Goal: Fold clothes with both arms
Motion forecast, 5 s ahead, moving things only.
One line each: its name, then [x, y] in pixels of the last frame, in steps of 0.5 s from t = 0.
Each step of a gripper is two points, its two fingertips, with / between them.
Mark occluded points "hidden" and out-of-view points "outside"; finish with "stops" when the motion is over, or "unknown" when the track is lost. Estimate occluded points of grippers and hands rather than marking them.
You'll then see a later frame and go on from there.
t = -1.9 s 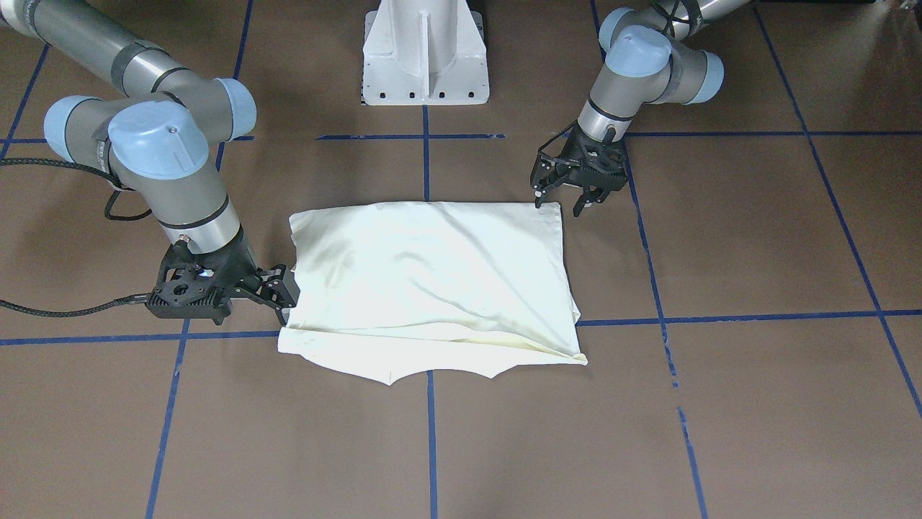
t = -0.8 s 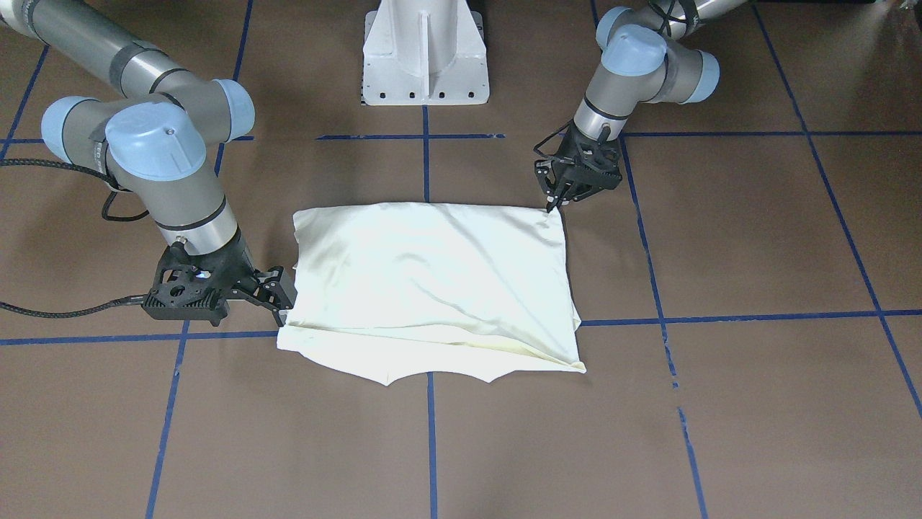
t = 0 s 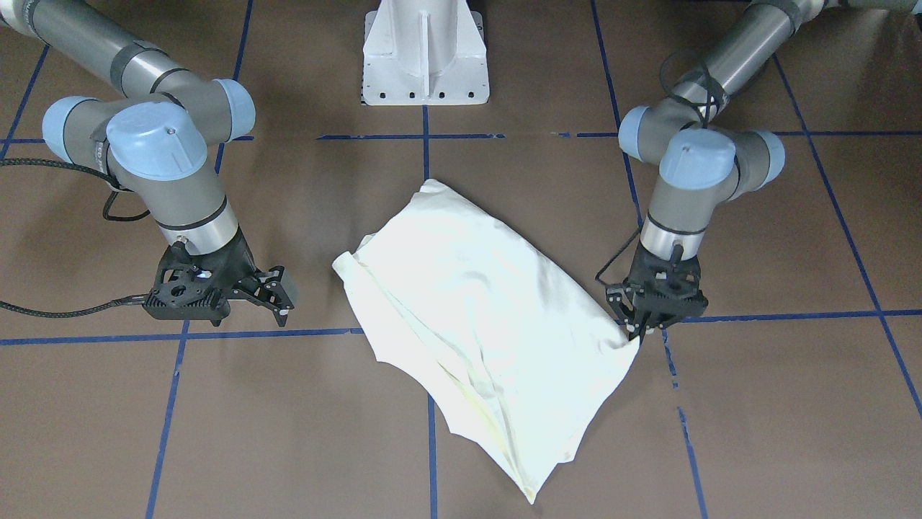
cream white shirt: [486, 332] [494, 350] [502, 368] [506, 376] [506, 376] [506, 376] [506, 376] [505, 376] [498, 376] stops
robot's left gripper: [635, 343]/[633, 343] [630, 447]/[628, 447] [656, 464]/[634, 461] [697, 430]/[635, 414] [699, 426]/[638, 411] [704, 424]/[643, 409] [706, 422]/[645, 407] [706, 421]/[645, 407] [704, 421]/[644, 407] [704, 421]/[643, 406] [681, 404]/[622, 391]
robot's right gripper: [283, 322]/[224, 322] [282, 321]/[223, 321] [308, 311]/[250, 311] [386, 295]/[332, 297] [424, 264]/[379, 275] [429, 244]/[401, 255] [415, 249]/[399, 255] [404, 251]/[403, 251] [382, 249]/[381, 249] [401, 244]/[361, 256] [427, 231]/[377, 240]

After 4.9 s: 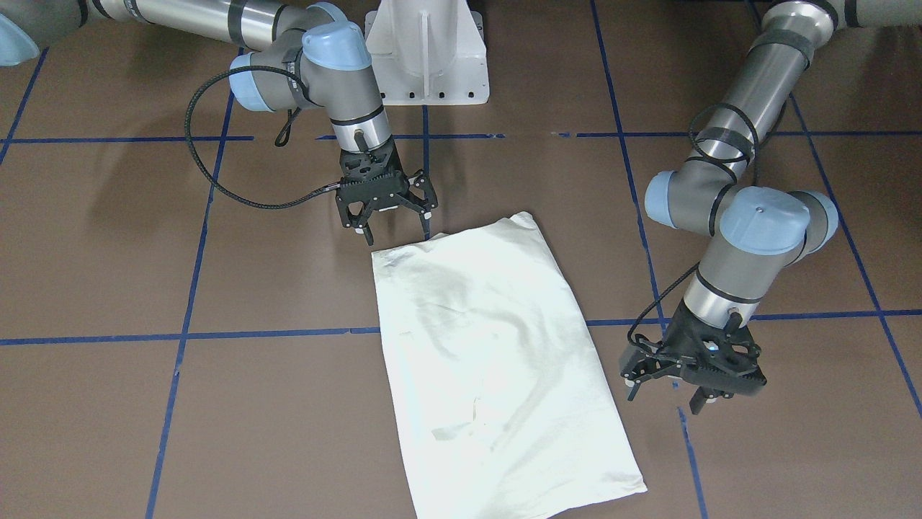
robot's left gripper: [690, 411]/[630, 397] [630, 333]/[580, 326] [575, 253]/[539, 253] [548, 237]/[521, 241] [539, 228]/[514, 232] [531, 228]/[513, 232] [519, 229]/[518, 229] stops
robot's right gripper: [425, 232]/[375, 243] [427, 235]/[380, 235] [404, 264]/[362, 255] [398, 269]/[356, 260] [397, 269]/[355, 260] [395, 271]/[353, 261] [401, 263]/[364, 253] [409, 254]/[376, 242] [418, 263]/[385, 249] stops

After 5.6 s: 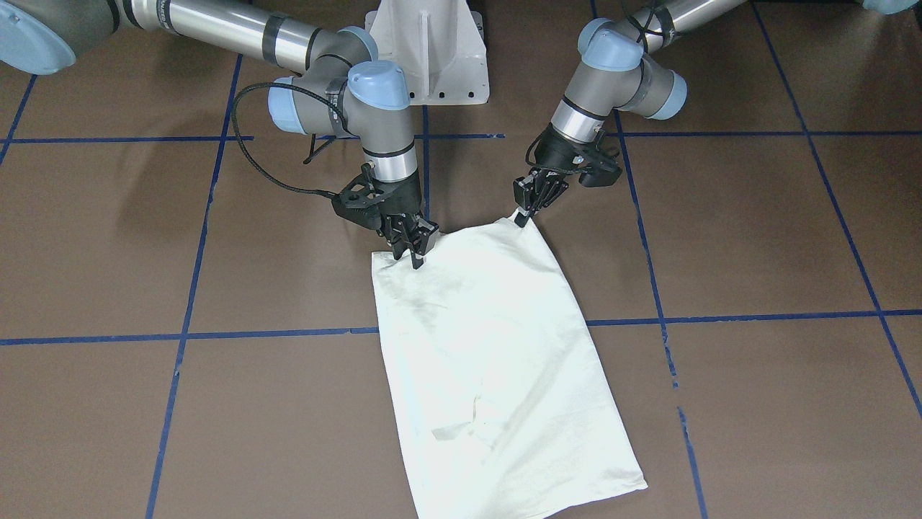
cream white shirt: [497, 375] [497, 375] [497, 375] [487, 350] [459, 281] [428, 204] [428, 236] [428, 255] [427, 258] stops
robot's left gripper: [520, 226]/[519, 226] [519, 226]/[518, 226] [517, 226]/[517, 226] [511, 204]/[511, 204] [507, 141]/[506, 141] [498, 87]/[497, 87] [492, 143]/[491, 143] [501, 214]/[500, 214] [506, 256]/[505, 256] [515, 261]/[501, 264] [555, 257]/[505, 255]
robot's right gripper: [419, 267]/[400, 258] [416, 270]/[399, 261] [408, 268]/[407, 267] [404, 251]/[403, 251] [372, 132]/[371, 132] [360, 100]/[359, 100] [363, 171]/[362, 171] [371, 238]/[370, 238] [379, 272]/[378, 272] [378, 278]/[374, 276] [407, 259]/[364, 249]

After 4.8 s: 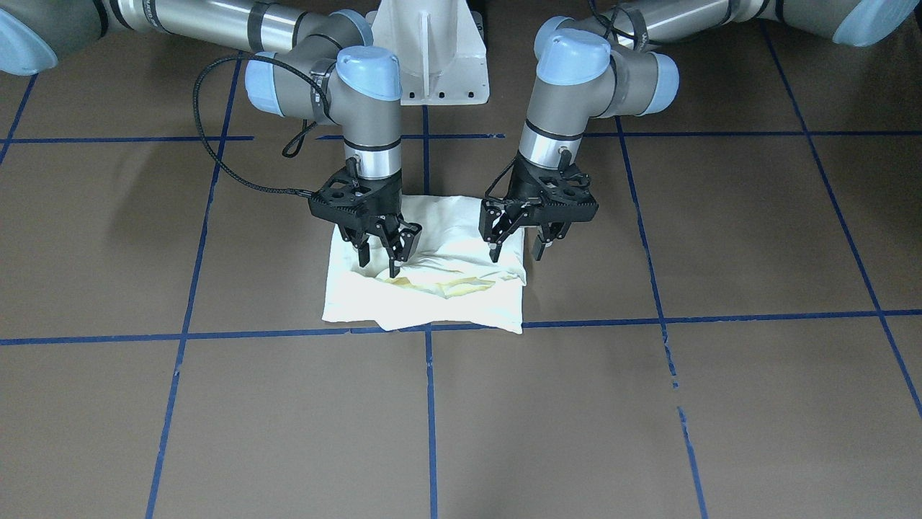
robot's left gripper: [533, 259]/[495, 260] [567, 256]/[514, 251] [568, 255]/[515, 250] [567, 255]/[514, 249] [563, 254]/[512, 244] [524, 228]/[480, 215] [508, 217]/[468, 213] [514, 224]/[475, 221] [512, 222]/[474, 219] [531, 244]/[489, 238] [562, 296]/[515, 286]
robot's right gripper: [394, 275]/[367, 265] [419, 241]/[369, 234] [408, 264]/[359, 257] [373, 323]/[322, 310] [330, 358]/[272, 344] [334, 342]/[273, 333] stops

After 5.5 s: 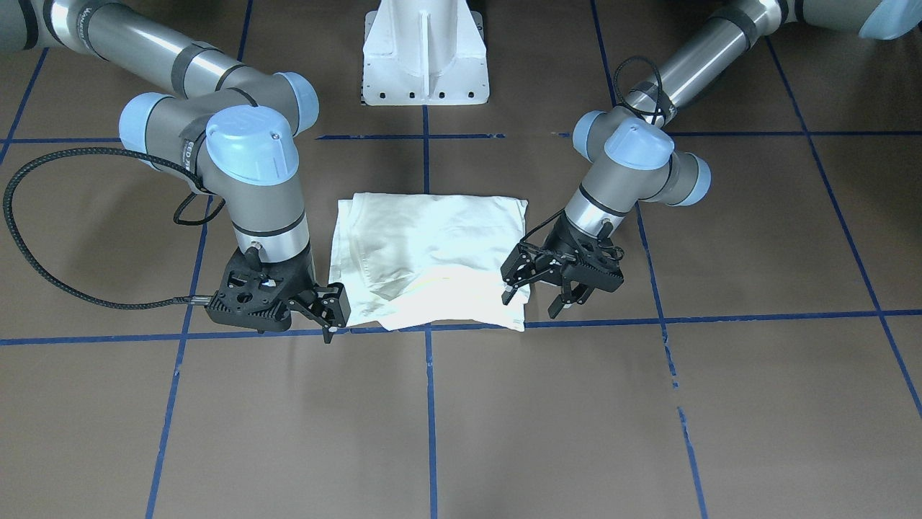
robot's left gripper: [548, 316]/[504, 302] [518, 312]/[508, 308] [517, 311]/[517, 311] [538, 327]/[538, 327] [561, 339]/[550, 337] [665, 343]/[612, 328] [846, 338]/[776, 317] outside outside outside outside
robot's right gripper: [328, 338]/[268, 329] [327, 338]/[267, 329] [327, 338]/[267, 329] [326, 338]/[267, 329] [327, 335]/[267, 328] [254, 337]/[187, 342] [46, 339]/outside outside outside outside outside

